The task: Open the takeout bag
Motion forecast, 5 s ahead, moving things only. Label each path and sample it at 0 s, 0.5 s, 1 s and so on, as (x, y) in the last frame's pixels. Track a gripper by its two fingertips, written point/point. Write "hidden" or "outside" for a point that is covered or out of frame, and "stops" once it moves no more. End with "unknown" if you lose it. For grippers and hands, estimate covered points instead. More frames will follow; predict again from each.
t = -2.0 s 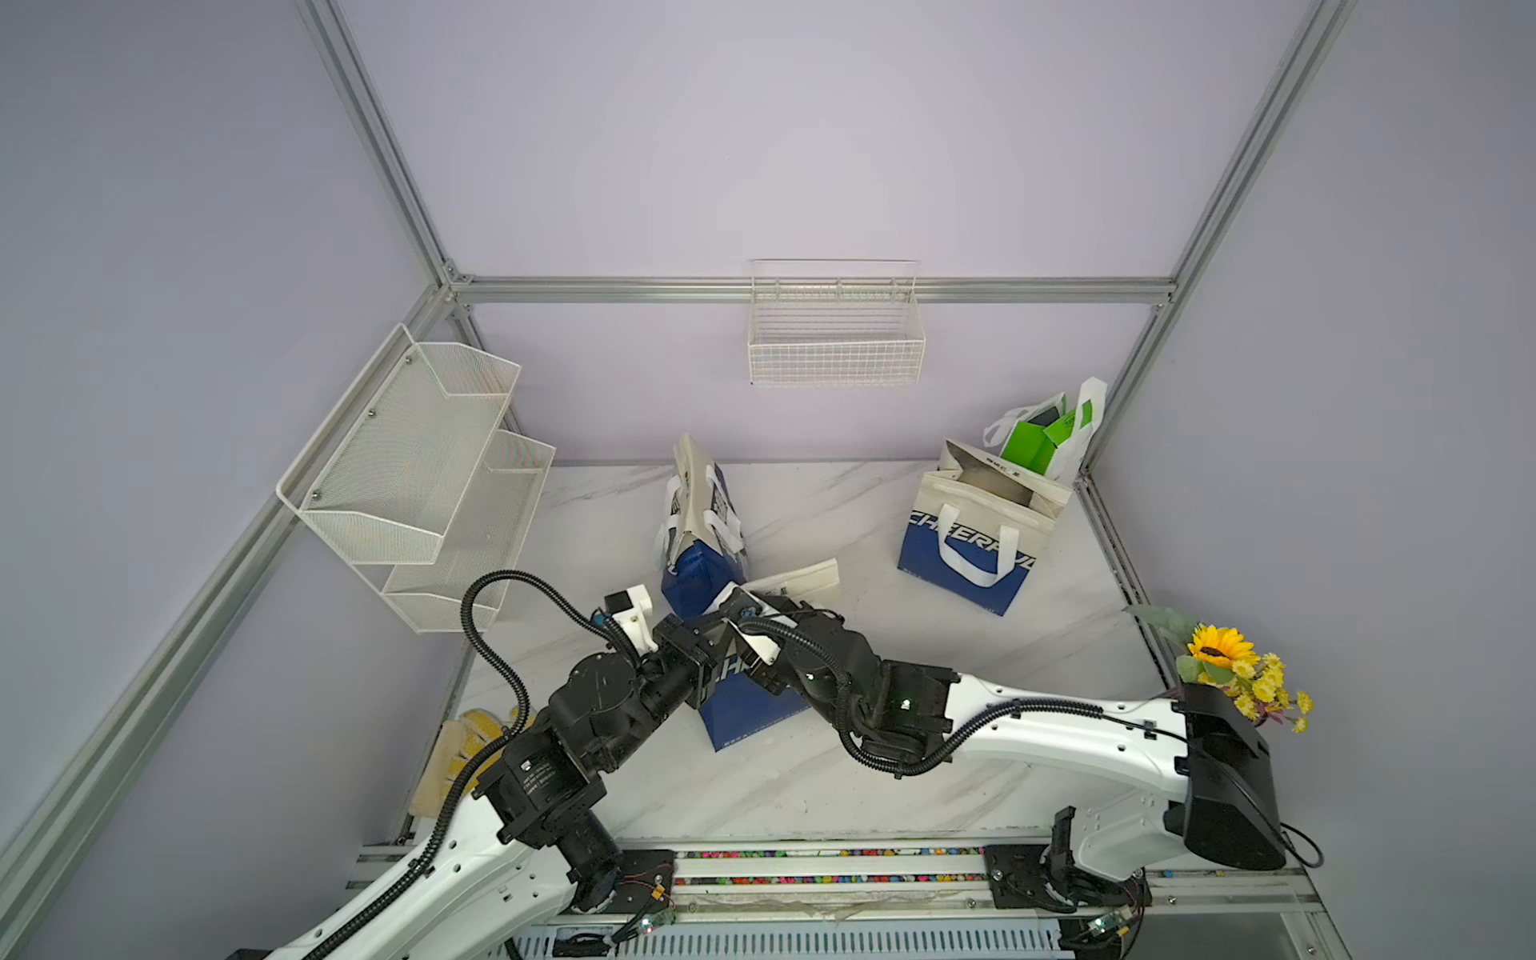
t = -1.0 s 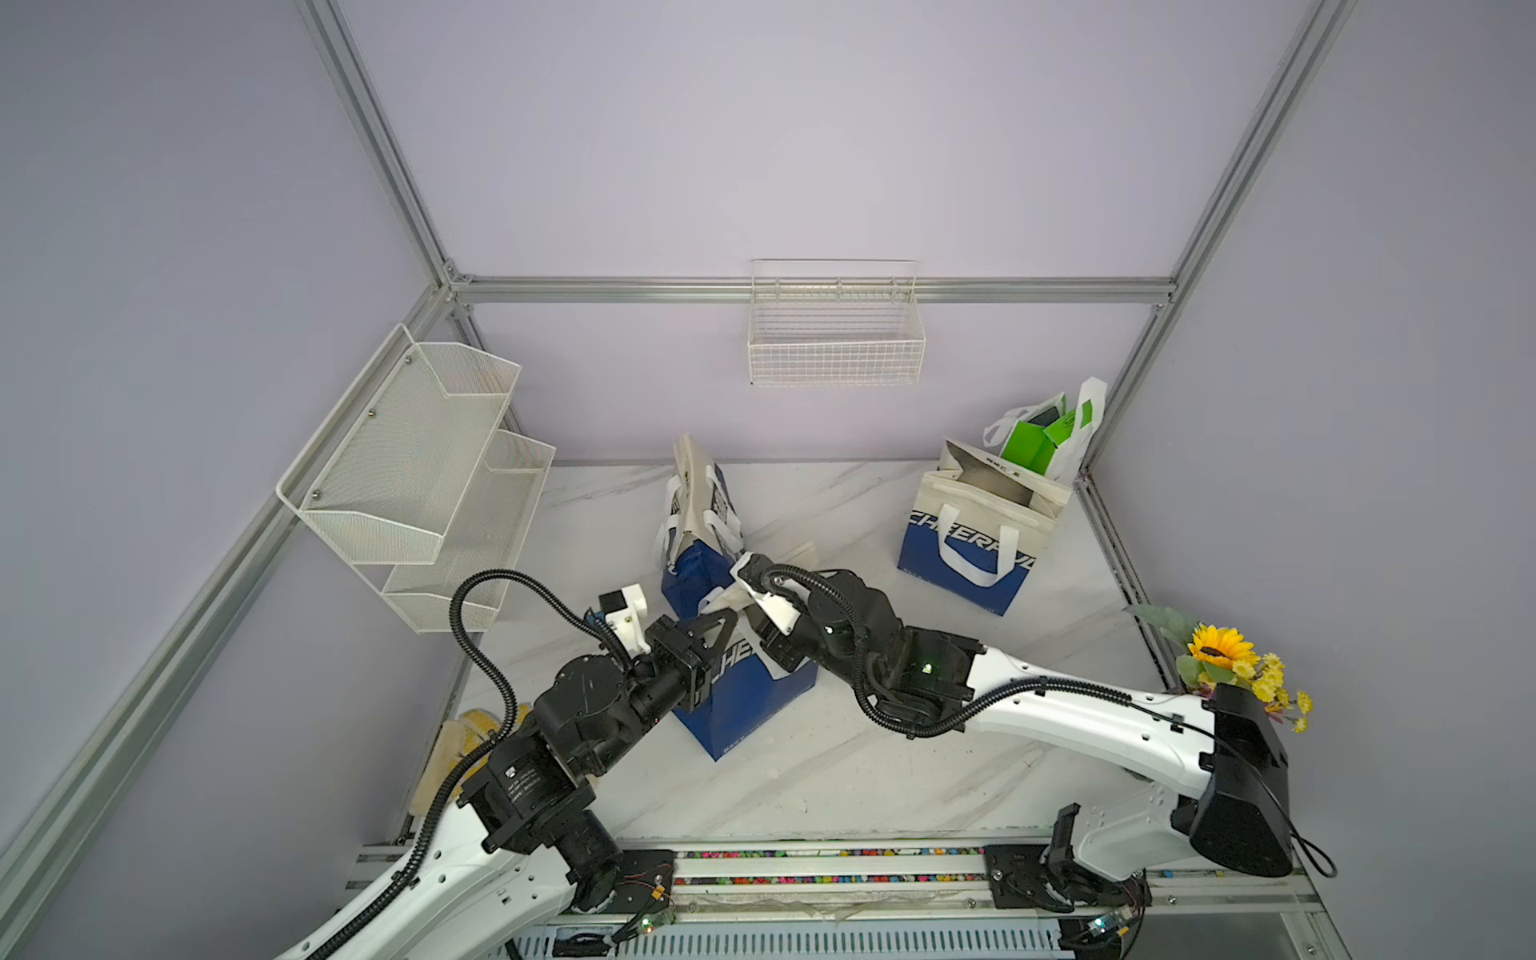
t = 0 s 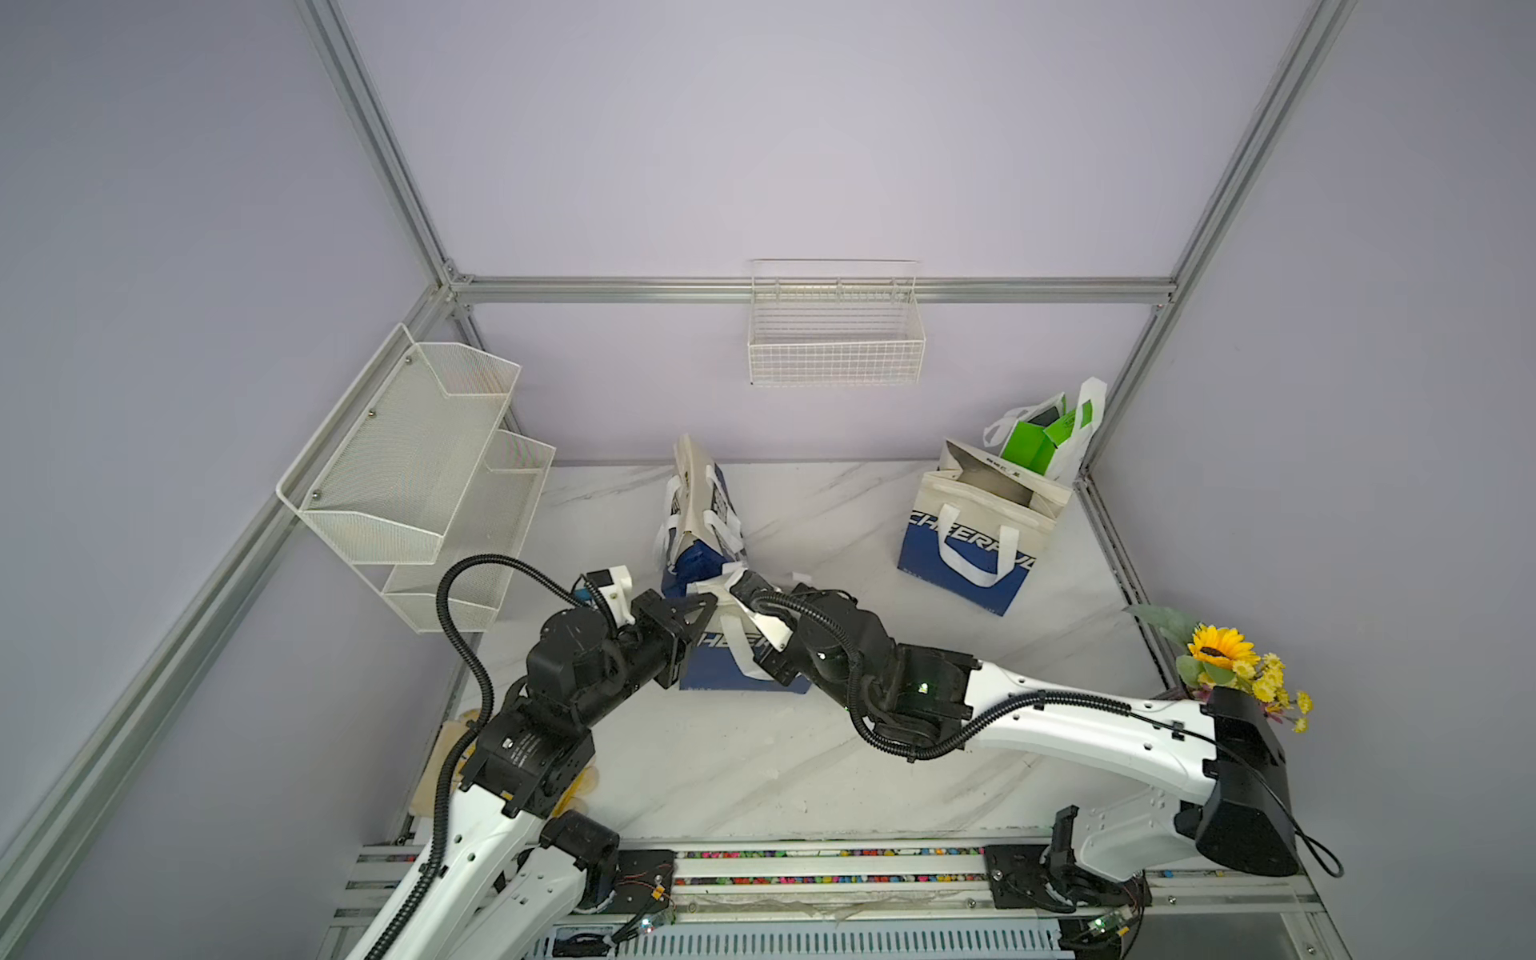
blue and white takeout bag: (746, 636) (770, 643) (776, 646) (790, 649) (794, 657) (794, 650) (798, 650) (803, 649) (806, 650) (801, 654) (791, 657)
robot's left gripper: (714, 598)/(714, 597) (738, 605)/(751, 578) (755, 598)/(766, 578) (773, 619)/(792, 594) (769, 616)/(780, 599) (782, 592)/(785, 586) (791, 582)/(792, 580) (795, 578)/(805, 563) (796, 579)/(810, 560) (796, 593)/(797, 591) (796, 595)/(797, 594)
robot's right gripper: (749, 601)/(751, 599) (755, 596)/(756, 595) (763, 607)/(764, 606) (776, 614)/(778, 614) (787, 620)/(788, 619) (782, 620)/(783, 619) (779, 629)/(811, 608) (842, 610)/(906, 586) (839, 623)/(899, 597) (806, 635)/(867, 599) (789, 618)/(848, 585)

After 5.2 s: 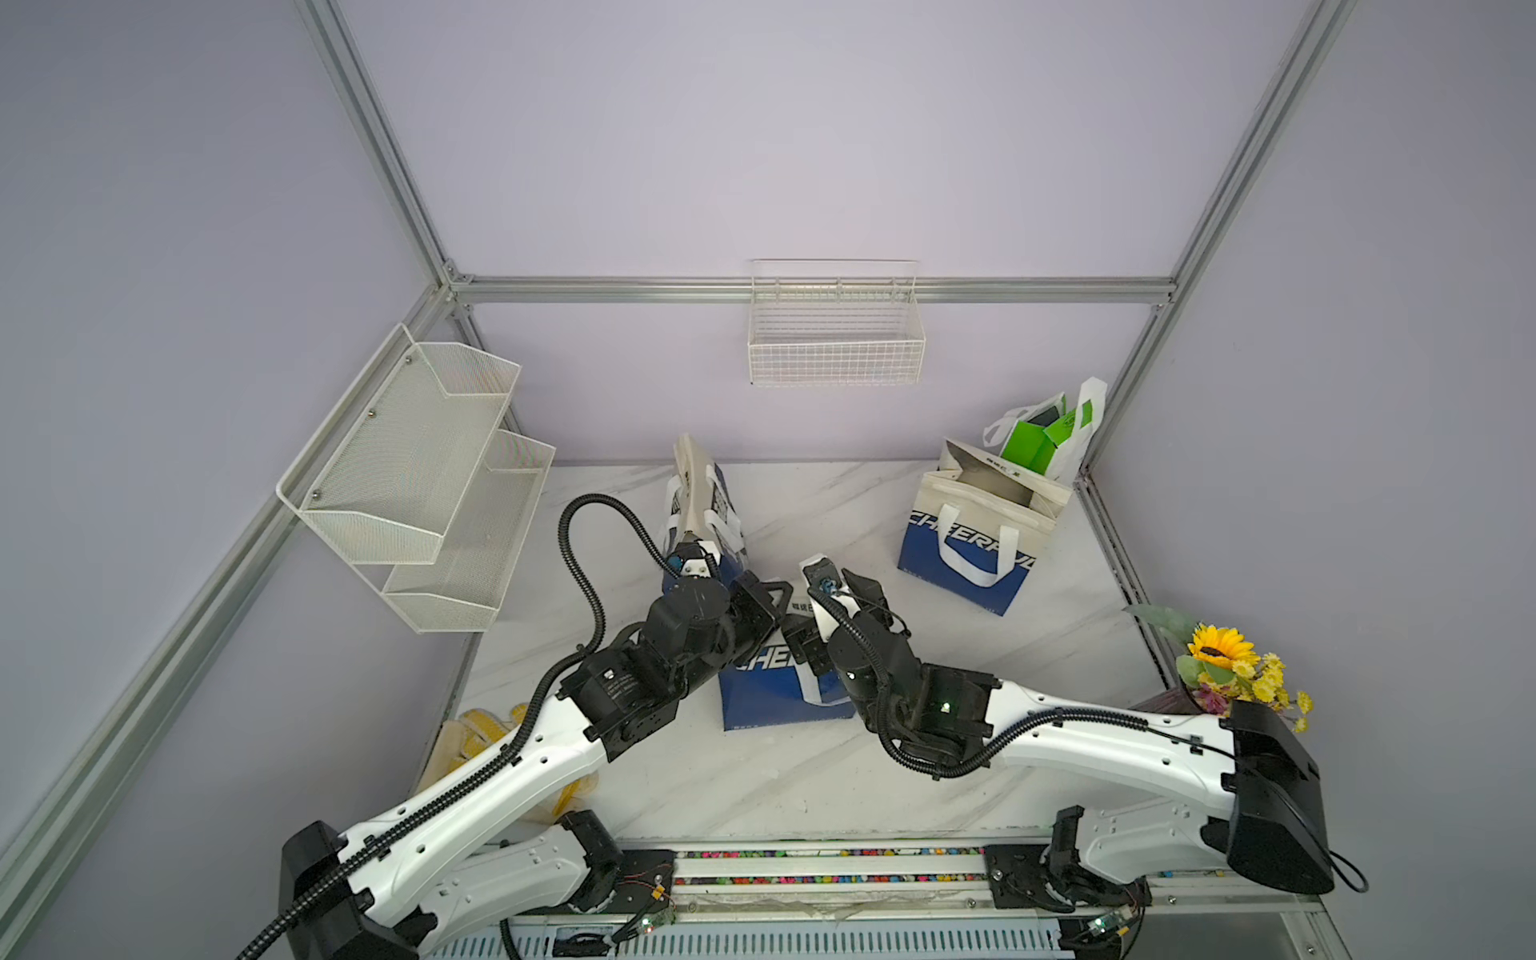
blue and white takeout bag: (787, 658) (758, 645) (765, 641) (773, 638) (781, 637) (790, 638) (792, 645) stops
robot's left gripper: (792, 590)/(793, 589) (772, 590)/(773, 589) (775, 598)/(775, 597) (752, 568)/(759, 558) (754, 599)/(780, 574) (813, 600)/(834, 576) (773, 602)/(800, 569) (797, 599)/(817, 579) (802, 587)/(816, 572) (822, 579)/(823, 578) (819, 581)/(820, 580)
robot's right gripper: (790, 600)/(845, 573) (795, 603)/(850, 577) (805, 611)/(835, 591) (796, 592)/(798, 590) (804, 590)/(806, 590) (809, 595)/(810, 594) (817, 600)/(819, 599) (812, 606)/(814, 605) (816, 607)/(818, 606) (816, 609)/(818, 608) (820, 605)/(864, 585)

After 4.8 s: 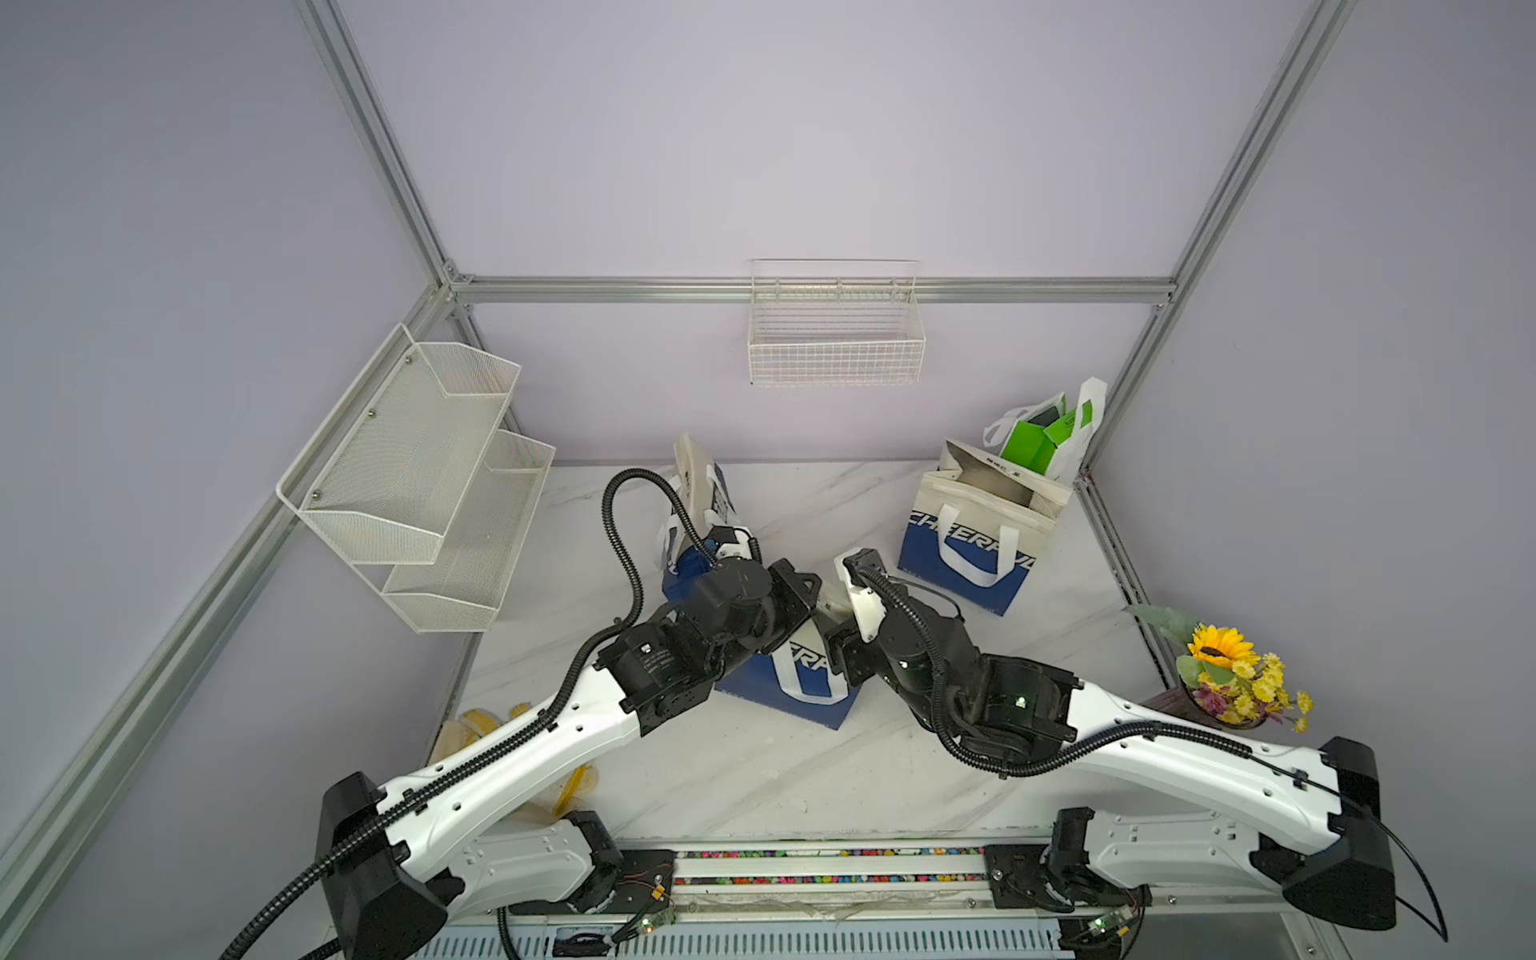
blue and white takeout bag: (794, 653) (791, 650) (792, 641) (780, 640) (768, 638) (766, 641) (780, 629) (835, 583) (855, 549) (849, 514) (847, 506)
robot's left gripper: (819, 581)/(820, 580) (818, 580)/(819, 579) (793, 581)/(794, 580) (788, 582)/(789, 581) (772, 583)/(772, 582) (767, 586)/(768, 585) (742, 588)/(777, 548) (658, 547)/(718, 556) (697, 605)/(744, 622) (688, 618)/(743, 635) (620, 620)/(691, 615)
robot's right gripper: (812, 613)/(857, 588) (834, 593)/(873, 581) (840, 588)/(879, 581) (810, 609)/(859, 580) (782, 629)/(829, 589) (781, 599)/(804, 579) (802, 581)/(803, 580) (858, 510)/(860, 509) (856, 465)/(857, 465) (852, 447)/(876, 447) (758, 473)/(812, 452)

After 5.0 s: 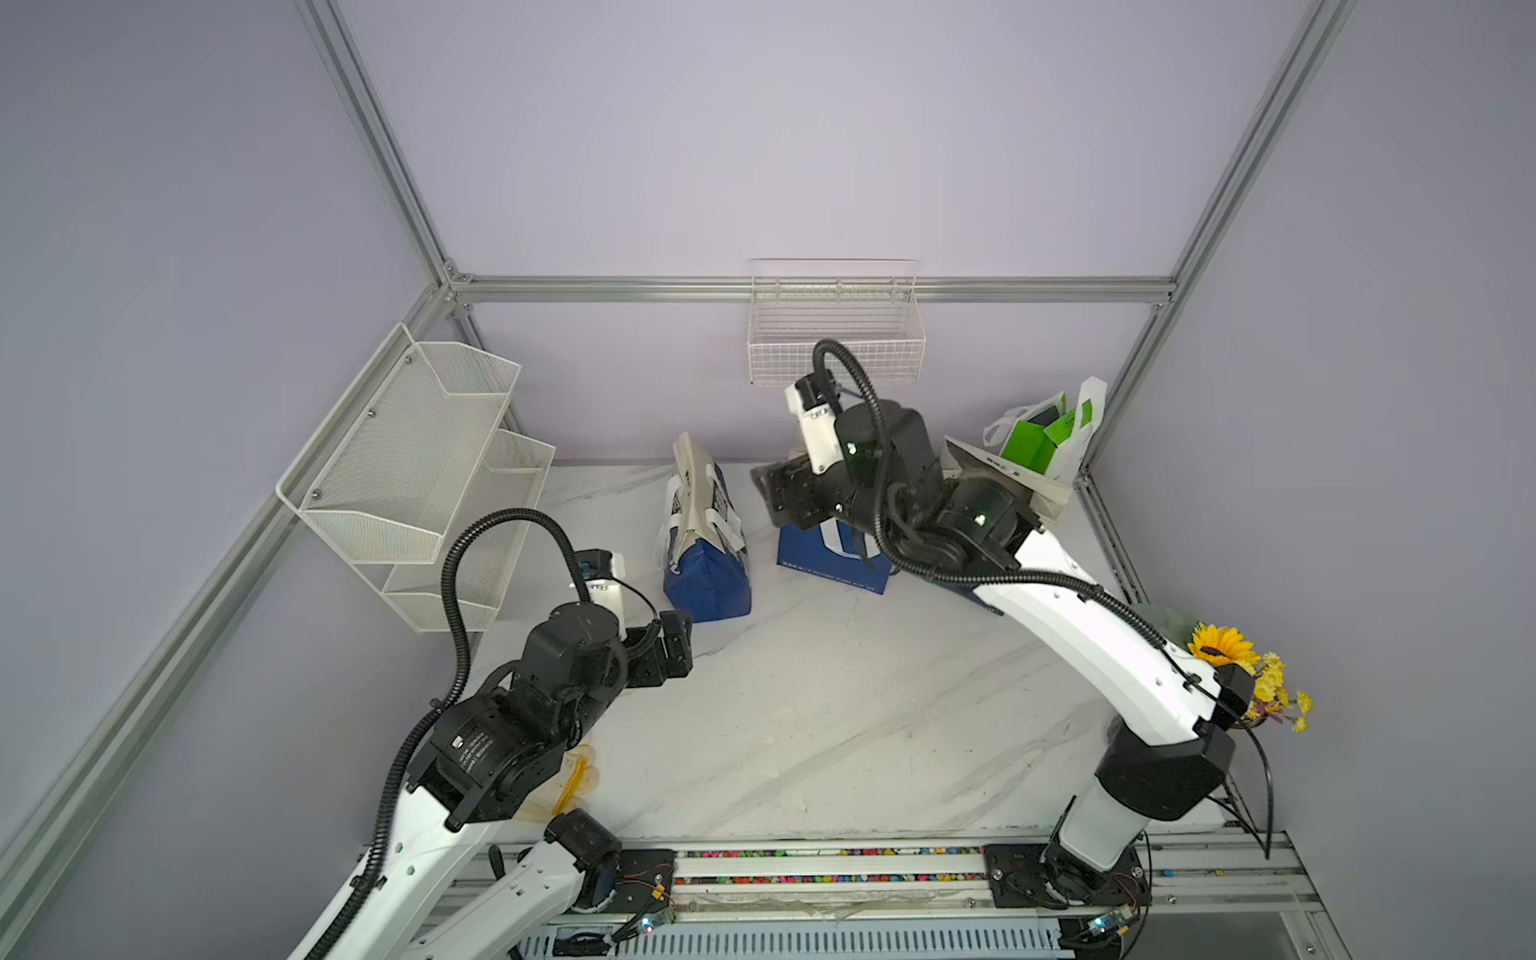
blue and white takeout bag: (703, 538) (703, 538) (703, 535) (737, 611) (767, 653) (762, 658) (757, 663) (754, 667) (756, 660) (780, 631) (779, 629)
robot's left gripper: (620, 620)/(691, 615) (605, 639)/(675, 621) (618, 629)/(680, 605) (655, 584)/(703, 559) (684, 561)/(721, 537) (665, 551)/(694, 523) (672, 569)/(697, 542) (662, 591)/(689, 562) (690, 581)/(709, 556) (715, 589)/(732, 566) (734, 579)/(747, 556)
robot's right gripper: (758, 473)/(812, 452) (656, 531)/(701, 516) (691, 514)/(694, 513) (747, 575)/(750, 574) (774, 613)/(776, 612) (765, 635)/(767, 633) (774, 633)/(804, 611) (708, 601)/(729, 590) (727, 589)/(729, 587) (734, 583)/(751, 566) (759, 577)/(763, 574)

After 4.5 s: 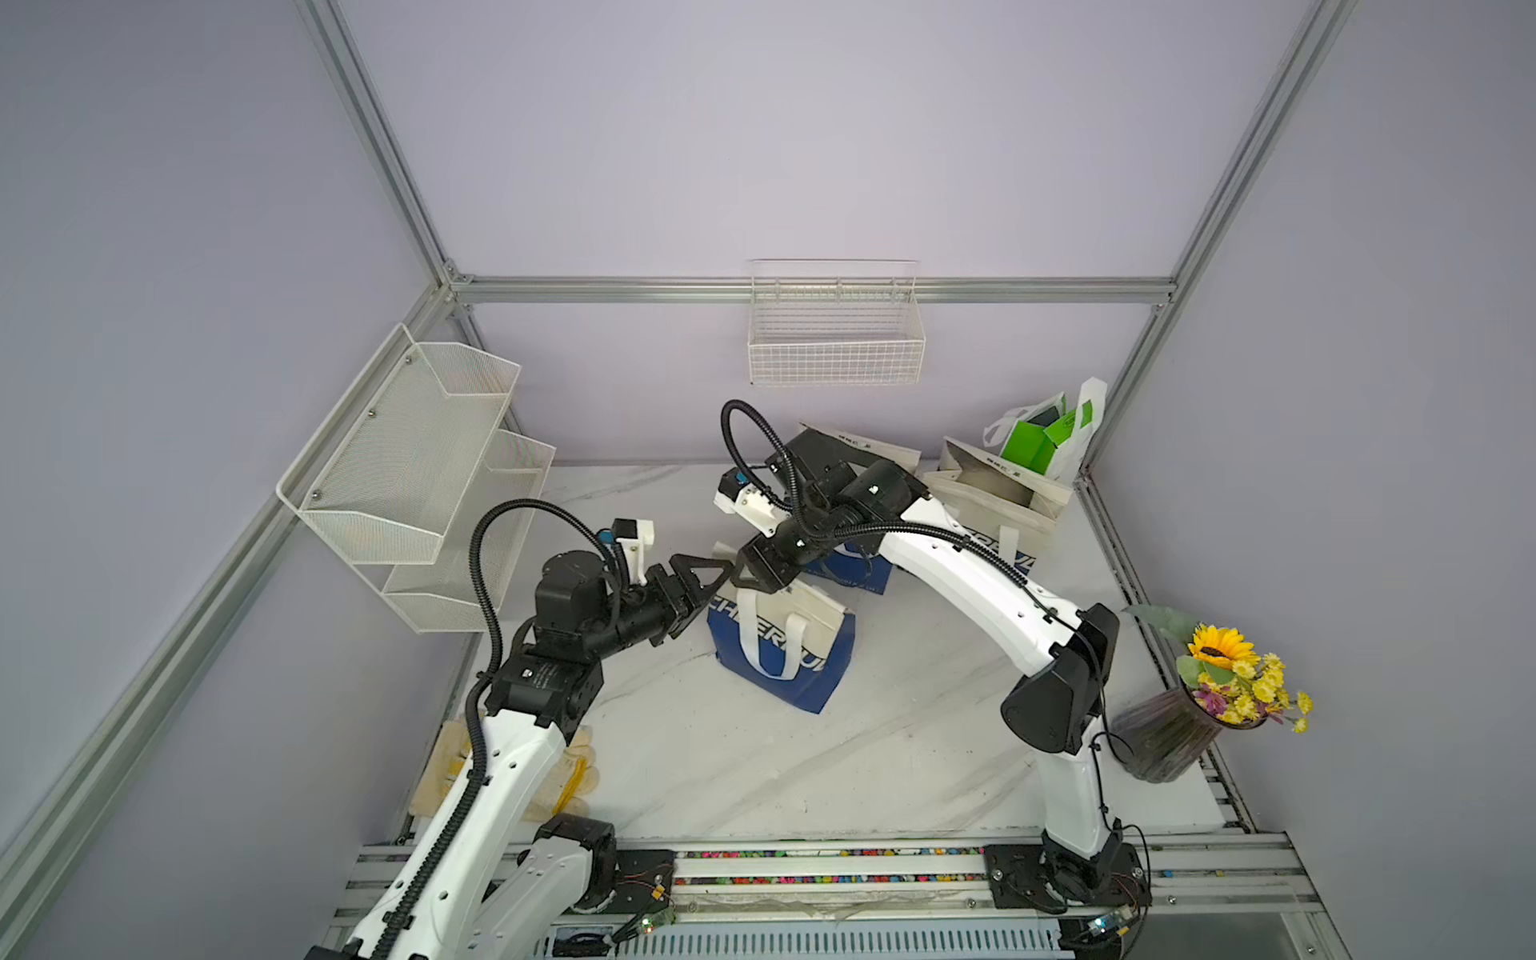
robot's left gripper: (715, 589)/(732, 566) (734, 579)/(747, 556) (733, 574)/(740, 554) (737, 551)/(739, 538) (737, 550)/(737, 548) (734, 560)/(734, 559) (723, 576)/(724, 574) (723, 574)/(723, 573) (721, 575)/(721, 574) (707, 570)/(708, 569) (710, 596)/(724, 567)
robot's right gripper: (734, 583)/(751, 566) (759, 577)/(763, 574) (759, 574)/(760, 573) (761, 569)/(762, 568) (761, 569)/(762, 568) (745, 579)/(771, 557) (725, 600)/(752, 576) (730, 608)/(763, 579) (736, 583)/(762, 564) (754, 590)/(791, 560) (749, 593)/(782, 565)

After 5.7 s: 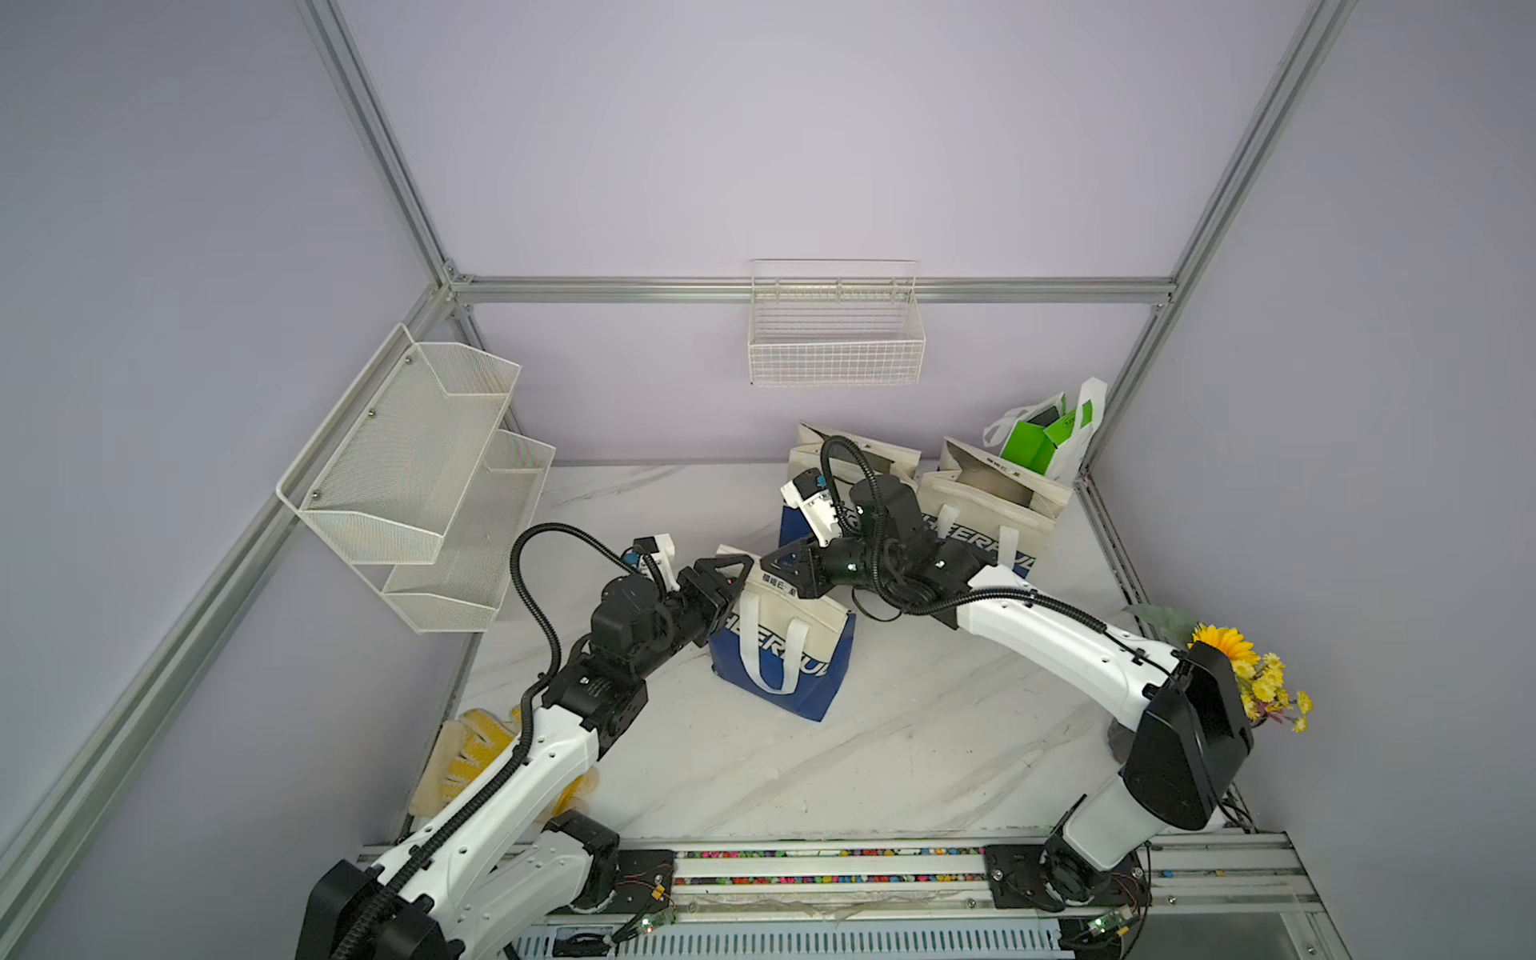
blue and white takeout bag: (782, 636) (784, 632) (787, 629) (786, 630) (781, 633) (772, 635) (763, 634) (764, 634) (765, 632) (756, 643) (758, 658)
robot's left gripper: (742, 579)/(751, 559) (749, 564)/(754, 550) (761, 561)/(763, 554) (760, 561)/(761, 560) (751, 574)/(751, 573) (742, 579)/(743, 578) (737, 581)/(737, 580) stops
robot's right gripper: (763, 564)/(764, 564) (765, 561)/(766, 561) (767, 558)/(768, 558) (771, 557)/(802, 544) (747, 622)/(787, 589) (751, 606)/(787, 581) (755, 594)/(798, 567) (752, 600)/(805, 563) (757, 576)/(807, 546) (764, 592)/(816, 556) (742, 608)/(788, 567)

